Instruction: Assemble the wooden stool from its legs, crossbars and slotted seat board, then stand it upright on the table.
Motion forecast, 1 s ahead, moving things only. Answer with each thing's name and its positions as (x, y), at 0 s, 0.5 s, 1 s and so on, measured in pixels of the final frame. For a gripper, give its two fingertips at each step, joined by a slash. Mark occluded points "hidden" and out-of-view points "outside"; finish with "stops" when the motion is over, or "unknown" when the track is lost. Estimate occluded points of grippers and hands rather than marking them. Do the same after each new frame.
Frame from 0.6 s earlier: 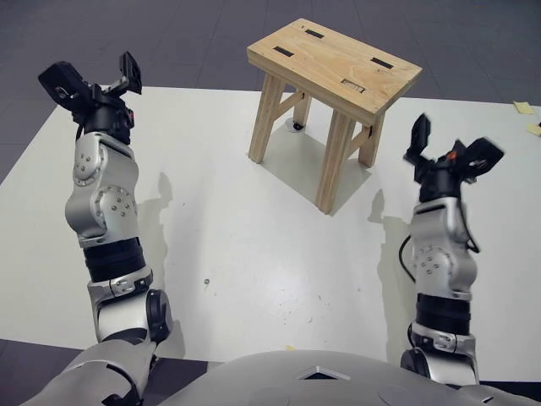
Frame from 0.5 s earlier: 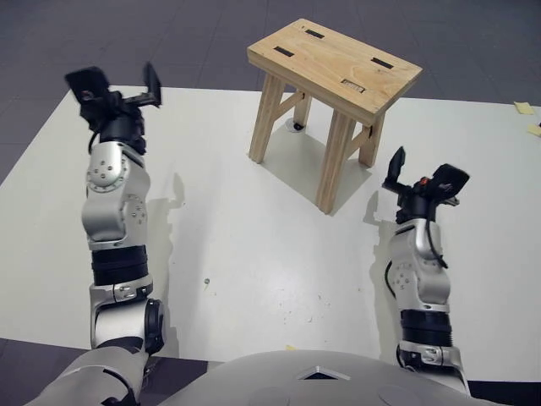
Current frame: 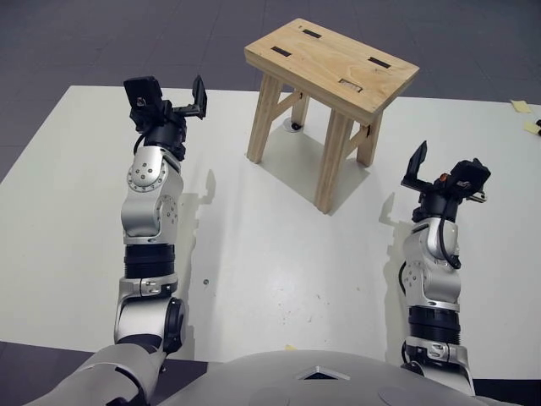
left gripper: (199, 75)/(137, 87) (183, 99)/(125, 121) (185, 105)/(129, 126)
right gripper: (425, 140)/(480, 161) (409, 110)/(471, 124) (398, 104)/(460, 109)

